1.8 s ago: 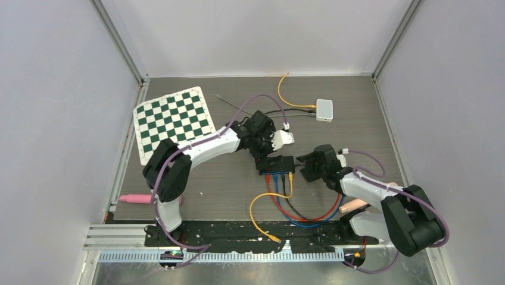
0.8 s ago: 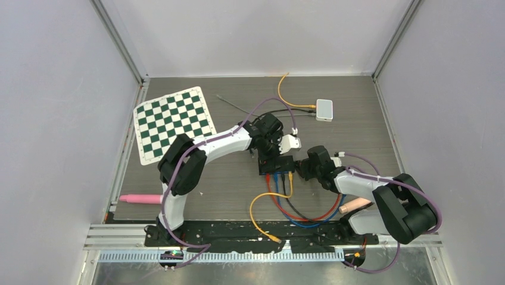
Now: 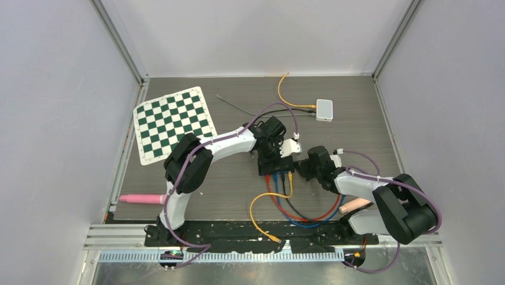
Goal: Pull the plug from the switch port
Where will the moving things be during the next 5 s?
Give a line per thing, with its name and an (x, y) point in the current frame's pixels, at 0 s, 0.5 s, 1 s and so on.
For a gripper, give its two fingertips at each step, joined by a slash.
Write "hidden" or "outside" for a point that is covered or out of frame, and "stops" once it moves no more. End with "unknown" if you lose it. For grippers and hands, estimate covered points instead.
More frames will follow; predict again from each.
black power adapter with plug: (310, 173) (312, 172) (313, 172) (315, 171) (317, 171) (318, 171) (321, 172) (325, 173) stops

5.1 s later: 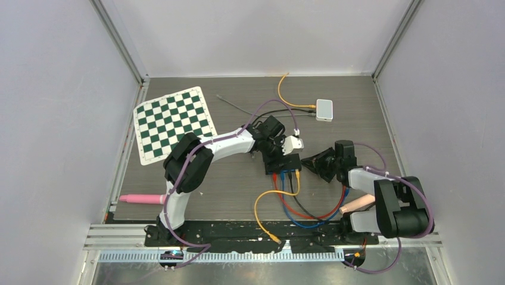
black power adapter with plug: (328, 174) (329, 174) (330, 174) (331, 173) (333, 174) (335, 173) (337, 171) (341, 168) stops
robot's left gripper: (276, 158)/(278, 172) (273, 159)/(276, 172) (272, 159)/(275, 173) (271, 160)/(276, 178) (279, 147)/(287, 167) (267, 146)/(278, 166) (263, 142)/(275, 161) (266, 152)/(273, 172) (268, 156)/(273, 175) (270, 158)/(275, 177) (271, 162)/(274, 177)
robot's right gripper: (303, 161)/(304, 162) (313, 158)/(313, 159) (323, 151)/(324, 152) (317, 151)/(327, 158) (313, 169)/(322, 175) (321, 165)/(334, 171) (306, 161)/(315, 166) (292, 176)/(300, 182) (289, 175)/(295, 181) stops

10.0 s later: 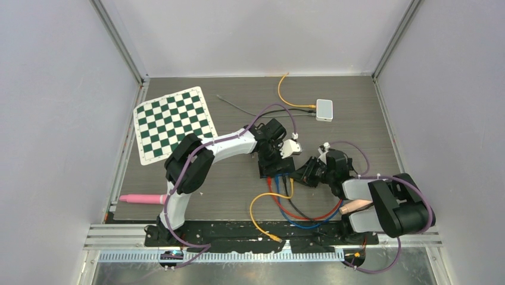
yellow ethernet cable: (269, 206) (268, 207) (269, 210) (286, 194) (325, 163) (331, 168) (323, 170) (332, 166) (336, 165) stops
robot's left gripper: (270, 162)/(273, 176) (269, 162)/(273, 175) (269, 161)/(273, 175) (267, 153)/(276, 171) (244, 128)/(261, 141) (244, 131)/(261, 144) (246, 133)/(263, 146) (246, 134)/(263, 147) stops
robot's right gripper: (290, 176)/(291, 178) (289, 177)/(291, 178) (292, 182)/(294, 183) (312, 159)/(313, 159) (365, 128)/(367, 129) (354, 134)/(356, 135) (328, 140)/(330, 141) (334, 126)/(340, 128) (335, 125)/(350, 131) (322, 161)/(333, 167) (317, 164)/(324, 168)

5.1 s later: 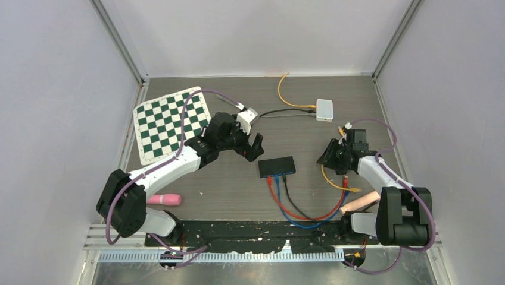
yellow ethernet cable: (336, 162) (335, 160) (334, 158) (334, 157) (332, 155) (328, 154) stops
robot's left gripper: (248, 137)/(263, 151) (247, 138)/(263, 152) (247, 138)/(263, 152) (247, 139)/(263, 153) (249, 137)/(264, 154) (256, 153)/(263, 174) (257, 157)/(264, 177) (260, 161)/(266, 179) stops
robot's right gripper: (318, 161)/(323, 164) (319, 149)/(323, 151) (318, 146)/(324, 148) (320, 149)/(331, 153) (294, 174)/(302, 178) (285, 178)/(293, 182) (282, 176)/(288, 180) stops

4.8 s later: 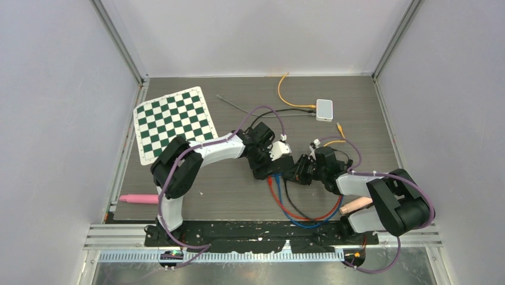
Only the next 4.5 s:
robot's left gripper: (260, 164)/(265, 179) (260, 164)/(265, 179) (260, 164)/(265, 180) (252, 165)/(260, 185) (253, 146)/(266, 165) (263, 155)/(270, 174) (259, 162)/(264, 180) stops
robot's right gripper: (284, 175)/(286, 177) (285, 174)/(286, 176) (286, 171)/(295, 175) (293, 169)/(309, 173) (297, 163)/(314, 168) (290, 179)/(302, 183) (287, 177)/(297, 181) (284, 176)/(290, 178) (283, 174)/(286, 176) (284, 174)/(285, 175)

